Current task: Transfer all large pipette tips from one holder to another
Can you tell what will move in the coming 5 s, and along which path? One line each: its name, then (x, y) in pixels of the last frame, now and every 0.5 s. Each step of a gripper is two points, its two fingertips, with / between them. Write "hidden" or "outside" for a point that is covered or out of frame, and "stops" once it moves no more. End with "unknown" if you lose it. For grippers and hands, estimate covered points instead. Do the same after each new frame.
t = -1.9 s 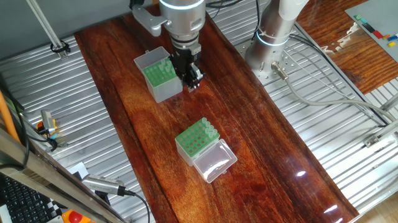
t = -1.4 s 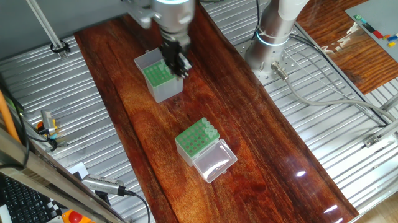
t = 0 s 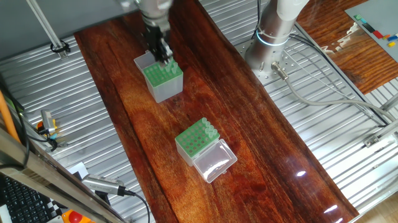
gripper: (161, 62)/(157, 58) (160, 58)/(156, 55) (160, 57)/(156, 54) (155, 54)/(153, 50) (155, 53)/(153, 50) (158, 62)/(156, 59) (158, 63)/(155, 59) (158, 64)/(156, 61) (161, 68)/(158, 64) stops

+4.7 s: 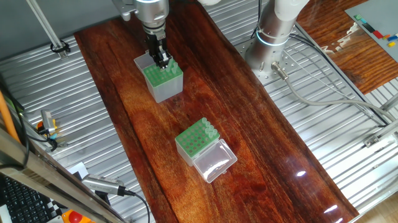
clear large pipette tip: (164, 78) (164, 78) (164, 75) (164, 70) (164, 65) (163, 64) (163, 64) (164, 59) (165, 50) stops
gripper: (162, 69)/(159, 66) (162, 69)/(159, 66) (160, 67)/(159, 65) (159, 60)/(158, 59) (161, 55)/(160, 53) (161, 51)/(160, 50) (161, 52)/(160, 50) (161, 50)/(160, 48) (164, 38)/(163, 37) stops

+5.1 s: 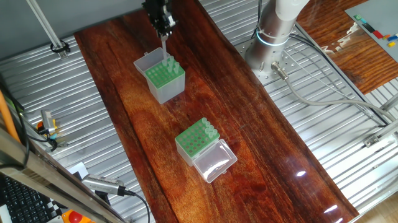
clear large pipette tip: (165, 50) (170, 61) (176, 73) (180, 83) (185, 95) (186, 97) (193, 107) (196, 110) (198, 113) (200, 115) (202, 116)
gripper: (164, 39)/(162, 37) (174, 60)/(172, 58) (177, 65)/(175, 63) (181, 76)/(179, 75) (184, 82)/(182, 80) (187, 87)/(184, 85) (193, 96)/(191, 94) (195, 97)/(193, 95) (199, 104)/(197, 102) (202, 104)/(200, 102) (204, 105)/(202, 103)

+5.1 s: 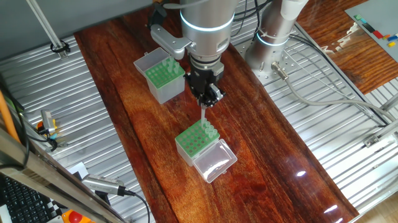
clear large pipette tip: (203, 116) (204, 116) (205, 118) (204, 121) (204, 123) (204, 125) (204, 129) (203, 136) stops
gripper: (204, 105)/(202, 104) (205, 106)/(203, 104) (206, 107)/(204, 105) (208, 108)/(205, 106) (207, 111)/(204, 109) (206, 113)/(204, 112) (208, 114)/(203, 110) (210, 109)/(199, 101) (208, 111)/(199, 103) (198, 98)/(191, 91) (190, 86)/(185, 82)

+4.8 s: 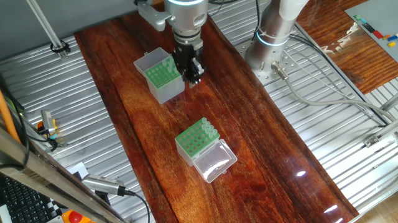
gripper: (190, 85)/(186, 81) (189, 84)/(181, 77) (177, 68)/(170, 62) (177, 68)/(170, 61) (170, 62)/(167, 58) (171, 63)/(166, 56) (171, 67)/(166, 59) (171, 70)/(166, 63) (170, 68)/(167, 64) (170, 70)/(167, 65) (171, 72)/(166, 65)

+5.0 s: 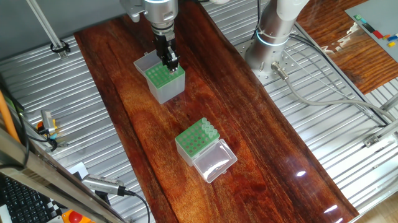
clear large pipette tip: (171, 79) (172, 79) (172, 77) (172, 74) (171, 71) (170, 64) (169, 58) (171, 63) (175, 74) (178, 83) (182, 89)
gripper: (171, 72)/(166, 65) (169, 71)/(167, 68) (169, 71)/(167, 68) (169, 67)/(167, 66) (169, 58)/(168, 56) (166, 48)/(165, 47) (166, 45)/(164, 44) (165, 45)/(164, 44) (171, 62)/(170, 60) (175, 69)/(173, 67) (178, 76)/(176, 74)

